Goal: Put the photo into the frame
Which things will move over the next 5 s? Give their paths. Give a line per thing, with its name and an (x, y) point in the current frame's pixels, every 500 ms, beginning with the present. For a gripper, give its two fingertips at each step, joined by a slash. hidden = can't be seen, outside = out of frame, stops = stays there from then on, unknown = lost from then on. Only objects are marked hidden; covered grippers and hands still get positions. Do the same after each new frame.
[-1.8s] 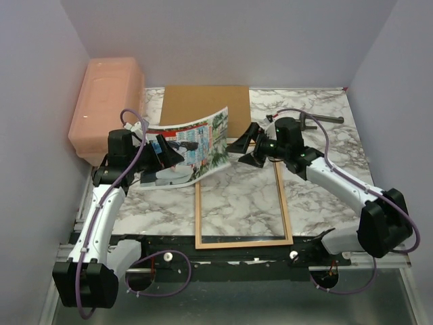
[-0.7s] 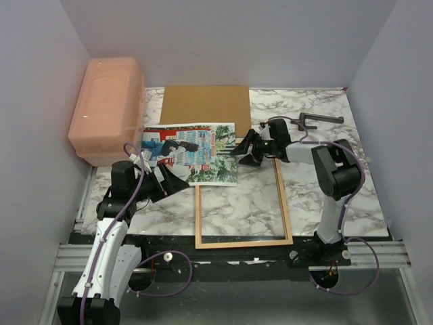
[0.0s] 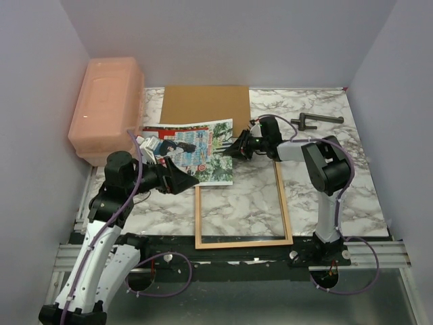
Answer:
colour photo print with white back: (187, 154) (197, 147) (210, 140) (212, 141) (213, 141) (209, 141) (208, 152) (224, 167) (233, 178) (233, 188) (229, 197)
robot's left gripper: (185, 177)/(198, 179) (187, 164)/(204, 177) (179, 151)/(200, 170) (191, 146)/(210, 164) (202, 150)/(206, 154) (199, 149)/(199, 149) (190, 146)/(190, 146) (200, 158)/(201, 158) (203, 167)/(203, 167) (205, 175)/(205, 175) (203, 176)/(203, 176)
robot's right gripper: (224, 153)/(225, 154) (227, 137)/(227, 137) (235, 126)/(235, 126) (238, 120)/(238, 120) (239, 117)/(239, 117) (240, 108)/(241, 126) (247, 113)/(255, 129) (270, 131)/(285, 145) (279, 137)/(299, 151) (278, 143)/(297, 157) (275, 147)/(295, 160)

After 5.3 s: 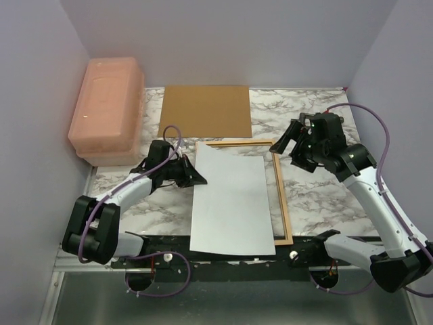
colour photo print with white back: (232, 201) (235, 193) (241, 189) (246, 190) (246, 190) (244, 191) (241, 192) stops
robot's left gripper: (206, 181)/(206, 180) (210, 170)/(210, 170) (214, 167)/(214, 167) (220, 169)/(220, 168) (220, 173)/(221, 173) (215, 175)/(222, 169) (203, 173)/(220, 166) (183, 166)/(205, 163) (176, 166)/(196, 160) (177, 163)/(195, 153) (186, 146)/(196, 140)
robot's right gripper: (272, 148)/(293, 161) (270, 150)/(290, 162) (269, 151)/(289, 163) (268, 151)/(287, 163) (267, 152)/(286, 164) (265, 152)/(284, 164) (263, 154)/(281, 166) (260, 154)/(278, 166) (244, 144)/(262, 154) (251, 120)/(264, 134) (248, 112)/(259, 127)

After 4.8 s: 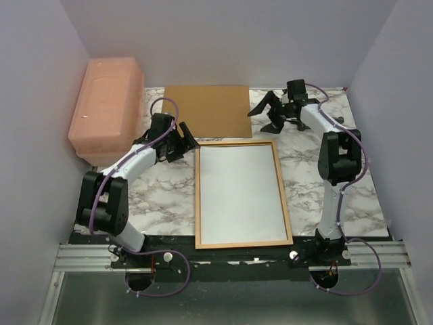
brown backing board: (206, 110) (206, 110) (205, 110) (201, 110) (190, 110) (187, 112) (185, 110) (186, 111) (194, 124) stops
robot's left gripper: (183, 155)/(198, 145) (187, 141)/(194, 137) (187, 143)/(193, 140) (183, 138)/(196, 132) (177, 127)/(191, 121) (173, 135)/(187, 130) (173, 144)/(187, 138) (172, 149)/(187, 143) (172, 155)/(187, 149) (171, 157)/(186, 152) (171, 159)/(186, 154)
robot's right gripper: (249, 115)/(261, 130) (248, 116)/(259, 130) (247, 115)/(259, 129) (236, 116)/(248, 128) (221, 116)/(233, 128) (221, 114)/(230, 128) (219, 113)/(228, 127) (219, 113)/(227, 128) (215, 139)/(228, 150) (229, 134)/(241, 144) (225, 144)/(232, 153)

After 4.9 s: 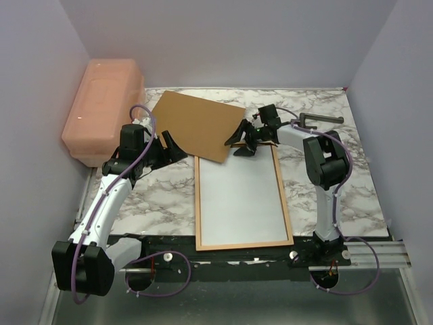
brown backing board: (194, 125) (194, 125) (191, 120) (209, 120) (213, 117) (216, 118) (219, 122) (216, 124) (184, 130) (175, 151) (199, 167)
robot's left gripper: (171, 159)/(186, 154) (167, 145)/(186, 142) (162, 133)/(183, 141) (168, 131)/(189, 150) (193, 141)/(211, 164) (196, 132)/(212, 147) (208, 136)/(213, 141) (206, 137)/(207, 138) (183, 125)/(184, 126) (163, 128)/(164, 128) (176, 139)/(176, 139)
robot's right gripper: (226, 144)/(234, 153) (222, 151)/(223, 153) (222, 142)/(223, 143) (232, 133)/(232, 133) (238, 129)/(238, 129) (239, 134)/(239, 135) (238, 133)/(239, 134) (235, 121)/(241, 136) (236, 120)/(245, 135) (244, 123)/(254, 132) (244, 157)/(250, 165)

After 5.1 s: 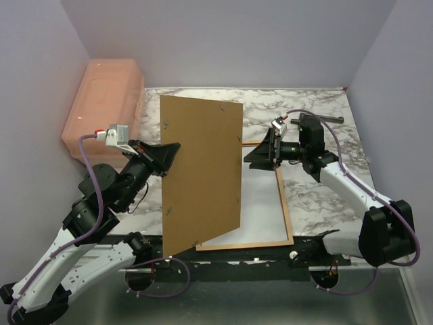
brown backing board: (204, 171) (206, 171) (209, 172) (217, 173) (223, 174) (226, 175) (227, 176) (229, 177) (238, 179) (244, 181) (244, 183)
robot's left gripper: (177, 142)/(178, 142) (175, 143)/(175, 143) (176, 144)/(177, 144) (178, 146)/(178, 146) (179, 145)/(180, 145) (173, 148)/(179, 142) (157, 160)/(171, 150) (153, 167)/(174, 159) (164, 178)/(186, 172) (173, 188)/(194, 183) (180, 194)/(201, 189)
robot's right gripper: (245, 159)/(249, 166) (250, 154)/(249, 160) (249, 158)/(251, 164) (256, 160)/(252, 165) (262, 163)/(258, 165) (259, 164)/(259, 164) (252, 157)/(252, 157) (253, 166)/(253, 166) (265, 167)/(265, 167) (267, 170)/(268, 170) (267, 172)/(267, 172)

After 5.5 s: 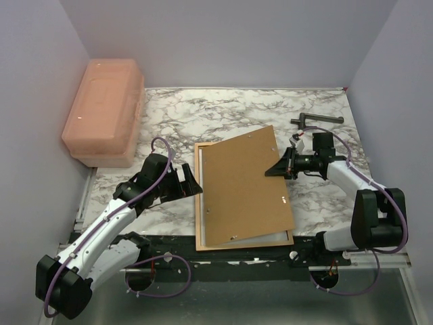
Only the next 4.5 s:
brown backing board: (244, 185) (244, 185) (242, 186) (239, 188) (238, 190) (237, 191) stops
robot's left gripper: (181, 195)/(201, 189) (180, 196)/(201, 190) (180, 197)/(200, 191) (180, 200)/(200, 194) (180, 200)/(200, 195) (179, 204)/(199, 198) (178, 206)/(199, 200) (178, 207)/(198, 201) (180, 211)/(201, 206) (182, 211)/(203, 206)
robot's right gripper: (266, 173)/(266, 173) (266, 173)/(266, 173) (263, 176)/(263, 176) (259, 177)/(259, 178) (257, 180)/(262, 185) (254, 179)/(266, 186) (255, 180)/(273, 187) (256, 180)/(275, 187) (254, 183)/(274, 188) (252, 187)/(273, 189)

